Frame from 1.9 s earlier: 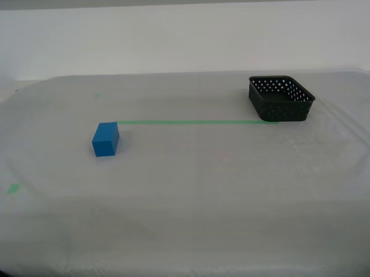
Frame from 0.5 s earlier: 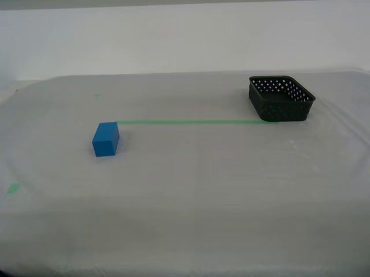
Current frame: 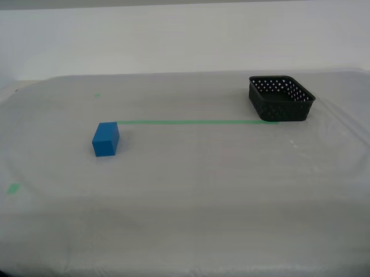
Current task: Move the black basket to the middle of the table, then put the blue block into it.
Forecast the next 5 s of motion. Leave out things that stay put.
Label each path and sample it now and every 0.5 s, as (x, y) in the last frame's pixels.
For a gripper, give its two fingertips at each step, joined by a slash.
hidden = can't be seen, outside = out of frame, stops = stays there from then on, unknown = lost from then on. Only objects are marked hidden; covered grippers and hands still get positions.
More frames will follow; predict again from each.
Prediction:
right gripper: outside outside (340, 8)/(342, 9) (329, 22)/(331, 23) (321, 27)/(323, 27) (315, 27)/(319, 28) (309, 25)/(325, 26) (298, 27)/(331, 27) (292, 43)/(324, 43) (286, 59)/(316, 58) (286, 72)/(315, 70)

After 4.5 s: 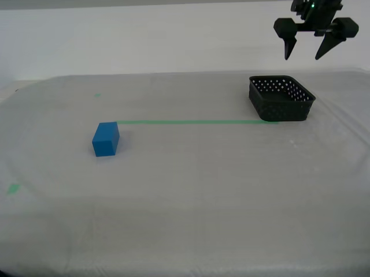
black perforated basket: (282, 99) (282, 99) (282, 99) (282, 99) (281, 97) (281, 94) (281, 88) (282, 67) (257, 58) (213, 59) (204, 79)
right gripper: (286, 59)/(316, 59) (286, 72)/(315, 71) (285, 85)/(313, 82) (285, 96)/(312, 92) (288, 96)/(308, 93) (292, 91)/(302, 90) (296, 83)/(299, 82) (299, 61)/(302, 61) (275, 53)/(278, 53) (234, 55)/(236, 55) (224, 76)/(227, 77)

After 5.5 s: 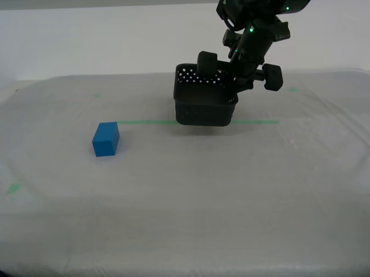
black perforated basket: (205, 95) (205, 101) (207, 105) (205, 108) (203, 115) stops
right gripper: (226, 95)/(229, 96) (226, 101)/(229, 101) (229, 105)/(232, 105) (223, 104)/(233, 106) (213, 104)/(237, 108) (224, 93)/(255, 97) (249, 75)/(280, 78) (273, 57)/(305, 59) outside outside outside

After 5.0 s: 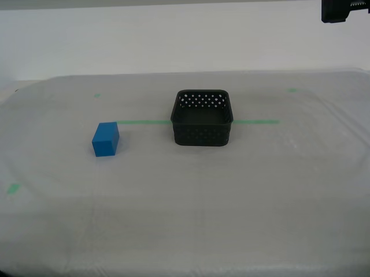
left gripper: outside outside outside outside (0, 31)/(3, 31) outside outside (31, 35)/(35, 34) (57, 54)/(61, 53) (92, 81)/(95, 81) (99, 91)/(102, 91)

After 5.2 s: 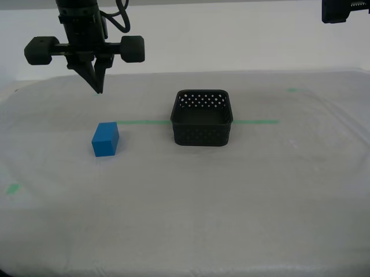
left gripper: (98, 93)/(101, 93) (86, 94)/(106, 94) (85, 102)/(114, 100) (84, 110)/(123, 107) (86, 118)/(126, 114) (89, 125)/(128, 122) (91, 133)/(129, 129) (90, 141)/(128, 138) (90, 146)/(127, 143) (94, 144)/(124, 142) (98, 144)/(121, 142)

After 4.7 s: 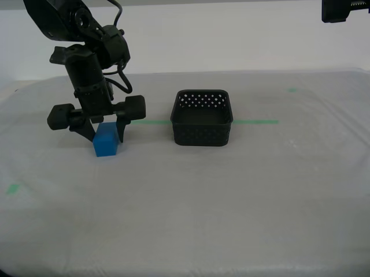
blue block: (106, 139) (109, 139) (111, 131) (113, 111) (122, 70) (154, 62) (194, 82) (199, 91) (198, 93) (198, 93) (201, 105)
left gripper: (95, 144)/(122, 142) (99, 144)/(120, 141) (101, 135)/(123, 133) (101, 115)/(125, 112) (109, 76)/(136, 71) (143, 67)/(167, 65) (184, 85)/(205, 84) (190, 94)/(209, 93) (188, 96)/(208, 95) stops

